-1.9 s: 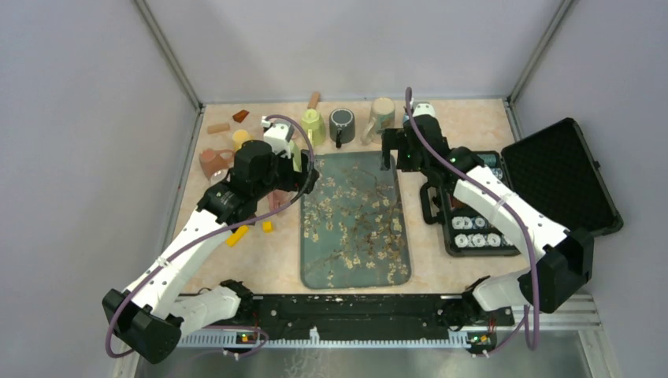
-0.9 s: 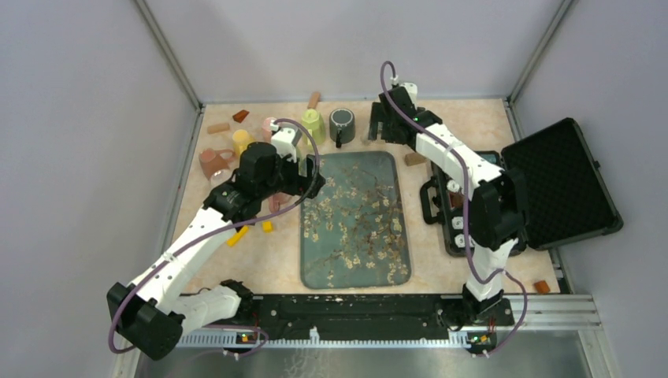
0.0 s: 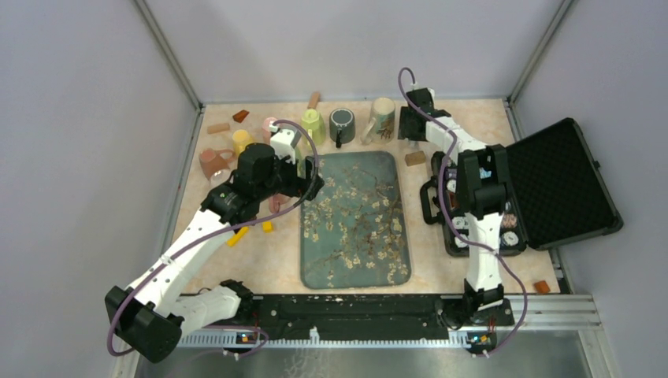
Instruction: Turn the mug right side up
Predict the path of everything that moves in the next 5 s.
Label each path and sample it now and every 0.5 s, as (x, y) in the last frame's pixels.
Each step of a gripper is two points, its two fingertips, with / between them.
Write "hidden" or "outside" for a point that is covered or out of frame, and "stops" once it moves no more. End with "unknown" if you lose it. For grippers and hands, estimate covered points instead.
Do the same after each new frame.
light blue and white mug: (414, 125) (414, 125) (414, 125) (416, 120) (419, 112) (417, 98) (408, 74) (379, 86) (350, 100) (320, 114) (317, 118)
robot's left gripper: (295, 174)/(322, 182) (295, 174)/(322, 182) (294, 175)/(321, 181) (295, 181)/(322, 184) (298, 181)/(324, 182) (301, 180)/(325, 179) (305, 168)/(325, 164) (315, 165)/(323, 153) (323, 155)/(323, 144) (326, 151)/(324, 143) (327, 147)/(325, 142)
robot's right gripper: (405, 138)/(422, 139) (409, 131)/(419, 132) (413, 132)/(415, 132) (414, 132)/(417, 133) (416, 123)/(419, 124) (419, 112)/(422, 112) (406, 93)/(409, 93) (357, 125)/(359, 125) (329, 129)/(331, 131) (323, 133)/(324, 134) (321, 138)/(322, 140)

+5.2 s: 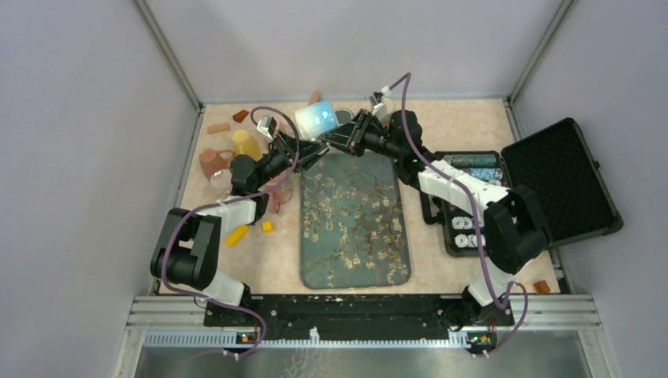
light blue and white mug: (316, 119) (315, 119) (324, 122) (352, 136) (378, 151) (382, 160) stops
robot's left gripper: (328, 146)/(326, 143) (328, 146)/(327, 144) (330, 149)/(330, 147) (350, 155)/(352, 154) (369, 176)/(373, 176) (371, 181)/(374, 183) (366, 182)/(369, 183) (366, 182)/(369, 184) (364, 183)/(368, 184) (369, 176)/(377, 179) (355, 165)/(378, 175)
robot's right gripper: (320, 137)/(321, 139) (320, 138)/(322, 139) (331, 142)/(345, 147) (390, 142)/(417, 146) (426, 143)/(457, 148) (432, 147)/(463, 151) (430, 145)/(461, 149) (428, 145)/(459, 150) (426, 145)/(458, 149) (424, 148)/(454, 151) (421, 148)/(451, 151)

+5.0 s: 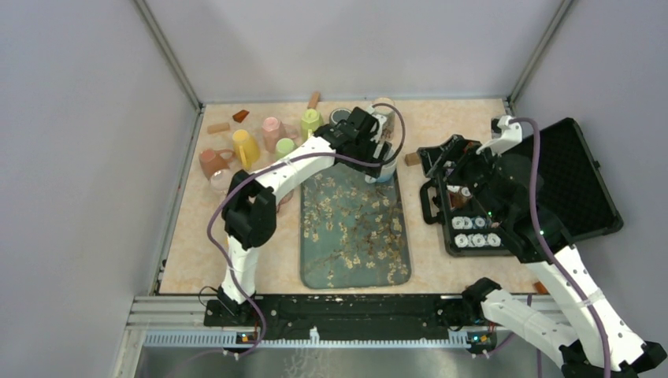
tall cream patterned mug: (381, 119) (381, 119) (381, 119) (382, 119) (383, 119) (384, 119) (384, 119) (385, 111) (390, 96) (392, 96) (399, 94)
robot's left gripper: (354, 164)/(378, 174) (349, 129)/(374, 139) (361, 120)/(377, 130) (366, 122)/(375, 128) (371, 128)/(377, 132) (372, 129)/(376, 131) (373, 127)/(376, 130) (374, 120)/(378, 122) (378, 106)/(382, 108) (380, 107)/(384, 109) (386, 107)/(389, 108)
robot's right gripper: (420, 148)/(451, 152) (411, 150)/(442, 153) (411, 154)/(442, 156) (411, 156)/(442, 159) (411, 157)/(442, 159) (411, 158)/(442, 161) (410, 158)/(441, 160) (406, 153)/(436, 156) (388, 145)/(416, 146) (388, 133)/(409, 136) (383, 141)/(398, 145)

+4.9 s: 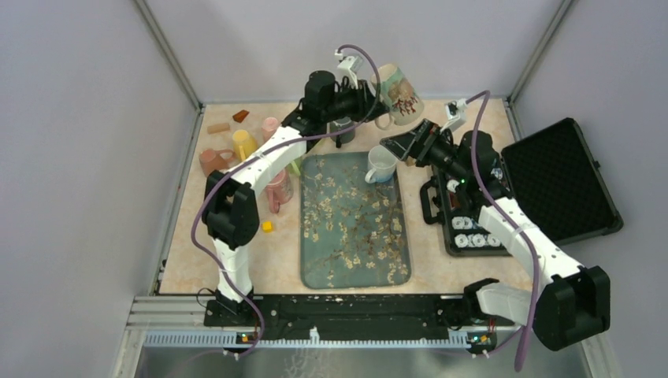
tall cream patterned mug: (398, 95) (404, 90) (411, 91) (412, 93) (406, 98) (395, 110) (384, 128) (383, 158) (388, 182) stops
robot's left gripper: (385, 107)/(388, 108) (392, 103)/(394, 104) (401, 107)/(403, 107) (403, 109)/(404, 109) (399, 116)/(401, 116) (392, 128)/(393, 128) (367, 151)/(376, 153) (341, 175)/(358, 184) (325, 180)/(346, 189) (318, 183)/(340, 193) (314, 183)/(337, 193)
robot's right gripper: (383, 140)/(398, 143) (386, 134)/(395, 137) (392, 125)/(396, 126) (393, 125)/(395, 126) (392, 129)/(394, 130) (386, 140)/(388, 140) (374, 155)/(376, 155) (379, 187)/(383, 187) (396, 214)/(400, 214) (401, 219)/(405, 218) (398, 212)/(402, 211)

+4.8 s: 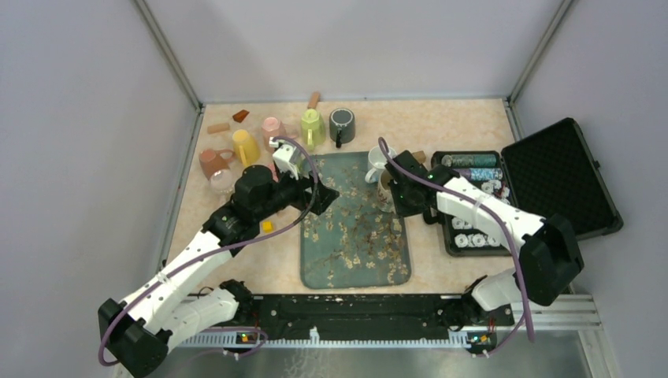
robot's left gripper: (315, 182)/(338, 192) (313, 183)/(337, 193) (313, 183)/(336, 193) (314, 175)/(339, 182) (328, 140)/(355, 146) (328, 129)/(351, 132) (334, 136)/(349, 139) (334, 139)/(343, 141) stops
robot's right gripper: (400, 215)/(404, 214) (396, 211)/(400, 210) (385, 204)/(403, 199) (382, 194)/(413, 187) (385, 176)/(417, 170) (396, 170)/(428, 165) (400, 169)/(432, 165) (396, 168)/(427, 165) stops

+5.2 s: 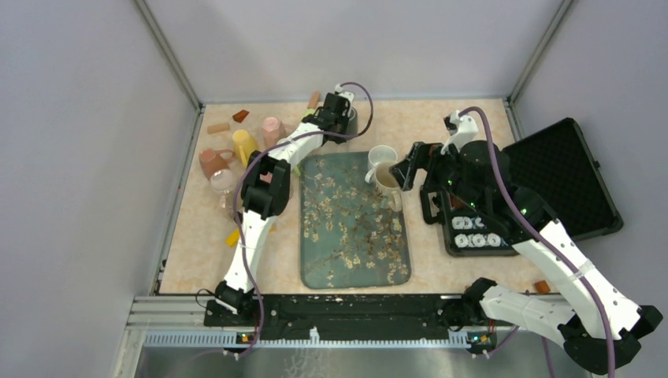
dark grey mug: (345, 123) (345, 123) (347, 119) (352, 107) (362, 93) (363, 123) (351, 162) (342, 175) (335, 180) (331, 184) (332, 186)
robot's left gripper: (338, 137)/(341, 137) (338, 137)/(341, 137) (338, 138)/(341, 139) (345, 121)/(348, 121) (357, 107)/(360, 107) (361, 141)/(362, 141) (349, 181)/(350, 180) (342, 195)/(342, 194) (336, 202)/(335, 201) stops
robot's right gripper: (391, 168)/(422, 164) (390, 168)/(420, 164) (386, 171)/(416, 168) (382, 168)/(412, 165) (377, 158)/(405, 155) (372, 174)/(394, 169) (356, 201)/(372, 196) (344, 212)/(361, 209) (338, 211)/(355, 209) stops

